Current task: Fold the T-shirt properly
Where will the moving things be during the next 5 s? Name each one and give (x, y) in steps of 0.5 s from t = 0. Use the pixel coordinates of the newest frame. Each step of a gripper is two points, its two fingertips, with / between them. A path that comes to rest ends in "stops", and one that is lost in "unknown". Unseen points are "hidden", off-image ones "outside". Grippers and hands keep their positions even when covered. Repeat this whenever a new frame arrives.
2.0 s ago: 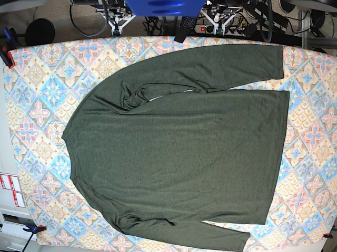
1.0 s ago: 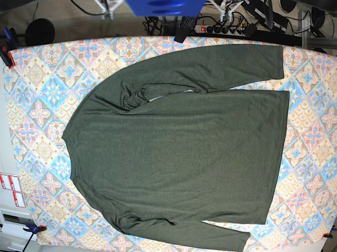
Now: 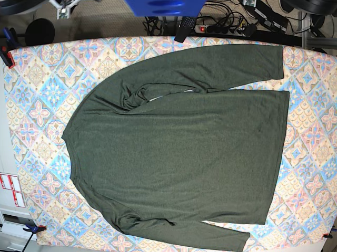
robot's left gripper: outside (260, 21)/(259, 21) (288, 49)/(278, 50) (288, 63)/(273, 64) (282, 60)/(268, 62) (267, 62)/(260, 62) (262, 63)/(260, 63) (246, 61)/(245, 61) (244, 59)/(243, 59) (252, 63)/(251, 63) (252, 63)/(251, 63)
robot's right gripper: (69, 9)/(68, 9) (64, 31)/(64, 31) (81, 37)/(80, 37) (87, 40)/(87, 40) (88, 43)/(87, 43) (88, 43)/(87, 43) (94, 54)/(93, 54) (100, 95)/(89, 96) (98, 106)/(88, 107) (84, 101)/(74, 100) (96, 108)/(83, 103)

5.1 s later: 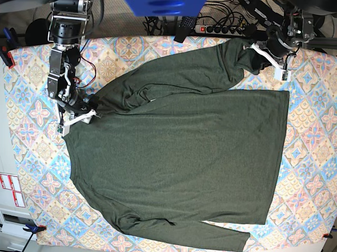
dark green long-sleeved T-shirt: (181, 149) (179, 151) (176, 153) (178, 163) (178, 163) (178, 163) (178, 163) (178, 162) (178, 156) (179, 136) (179, 143)
robot's left gripper: (253, 64)/(252, 63) (255, 65)/(253, 65) (264, 91)/(263, 91) (288, 128)/(286, 128) (287, 116)/(286, 116) (286, 107)/(275, 110) (282, 93)/(271, 97) (267, 102)/(262, 103) (266, 89)/(266, 89) (277, 65)/(276, 65) (282, 92)/(281, 92)
robot's right gripper: (96, 111)/(84, 105) (86, 105)/(86, 105) (76, 113)/(76, 113) (76, 114)/(75, 114) (77, 114)/(76, 114) (75, 118)/(74, 118) (76, 118)/(75, 118) (76, 118)/(75, 118) (74, 112)/(73, 112) (73, 88)/(73, 88) (70, 107)/(69, 107)

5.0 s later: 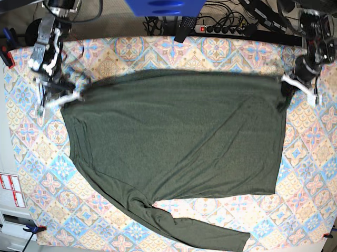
dark green long-sleeved T-shirt: (179, 142) (179, 156) (179, 161) (178, 161) (178, 161) (178, 161) (178, 161) (178, 161) (178, 161) (178, 160) (179, 154)
robot's left gripper: (282, 89)/(281, 89) (285, 125)/(284, 126) (286, 136)/(285, 137) (272, 136)/(271, 136) (290, 111)/(281, 116) (274, 119)/(265, 123) (259, 122)/(257, 123) (258, 122)/(257, 123) (258, 122)/(257, 122) (258, 122)/(257, 122) (264, 112)/(262, 112)
robot's right gripper: (71, 102)/(70, 101) (73, 121)/(72, 121) (79, 119)/(78, 119) (78, 124)/(77, 123) (77, 125)/(70, 120) (78, 125)/(71, 120) (80, 117)/(73, 113) (80, 122)/(72, 113) (80, 111)/(73, 101) (80, 121)/(74, 113) (81, 109)/(80, 108)

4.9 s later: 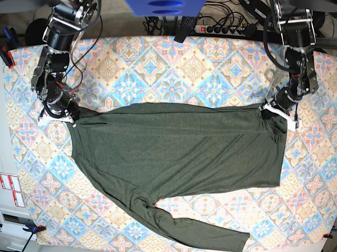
dark green long-sleeved T-shirt: (180, 157) (177, 138) (175, 120) (176, 110) (176, 106) stops
robot's left gripper: (263, 115)/(261, 115) (269, 96)/(268, 97) (273, 72)/(271, 72) (276, 59)/(275, 60) (277, 56)/(271, 56) (286, 55)/(271, 55) (309, 86)/(294, 88) (298, 128)/(285, 133) (288, 130)/(273, 135) (288, 128)/(274, 133) (273, 125)/(269, 126)
robot's right gripper: (81, 115)/(80, 114) (71, 91)/(70, 89) (63, 69)/(62, 68) (66, 58)/(66, 57) (65, 60)/(62, 54) (52, 64)/(50, 58) (48, 72)/(45, 66) (73, 100)/(68, 95) (85, 122)/(80, 117) (85, 117)/(80, 112) (85, 117)/(80, 112)

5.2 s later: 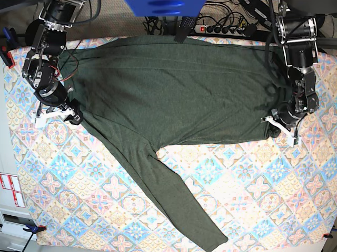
dark green long-sleeved T-shirt: (175, 106) (174, 105) (174, 104) (174, 104) (174, 104) (174, 103) (172, 98) (170, 91) (169, 88) (167, 85) (167, 85)
robot's left gripper: (270, 124)/(269, 124) (273, 115)/(272, 115) (270, 110)/(269, 110) (272, 108)/(271, 108) (271, 108)/(270, 108) (276, 107)/(275, 107) (287, 106)/(286, 106) (290, 102)/(289, 102) (294, 88)/(293, 88) (291, 79)/(290, 79) (287, 76)/(280, 75)
robot's right gripper: (85, 117)/(80, 112) (88, 123)/(76, 119) (95, 124)/(83, 123) (100, 124)/(88, 125) (93, 128)/(91, 128) (90, 124)/(89, 124) (94, 103)/(92, 103) (79, 89)/(77, 89) (76, 80)/(74, 80) (77, 74)/(76, 74) (80, 72)/(71, 72)

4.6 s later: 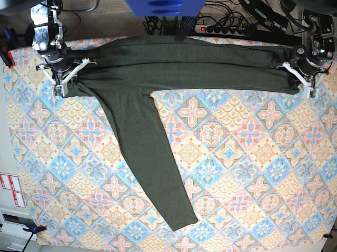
dark green long-sleeved T-shirt: (167, 85) (167, 85) (167, 85) (167, 85) (167, 85) (167, 85) (167, 85) (168, 82) (169, 78) (170, 76) (170, 75)
robot's left gripper: (290, 81)/(289, 81) (288, 77)/(278, 76) (291, 94)/(280, 96) (287, 101)/(276, 103) (286, 101)/(276, 103) (284, 100)/(273, 102) (284, 100)/(274, 102) (284, 100)/(274, 102) (284, 99)/(274, 102) (282, 97)/(272, 99) (281, 100)/(270, 102)
robot's right gripper: (77, 74)/(76, 74) (80, 73)/(71, 73) (101, 120)/(91, 121) (117, 124)/(108, 125) (114, 131)/(105, 131) (127, 131)/(118, 131) (123, 131)/(122, 131) (133, 126)/(132, 126) (142, 93)/(141, 93) (159, 77)/(158, 77) (168, 64)/(168, 64)

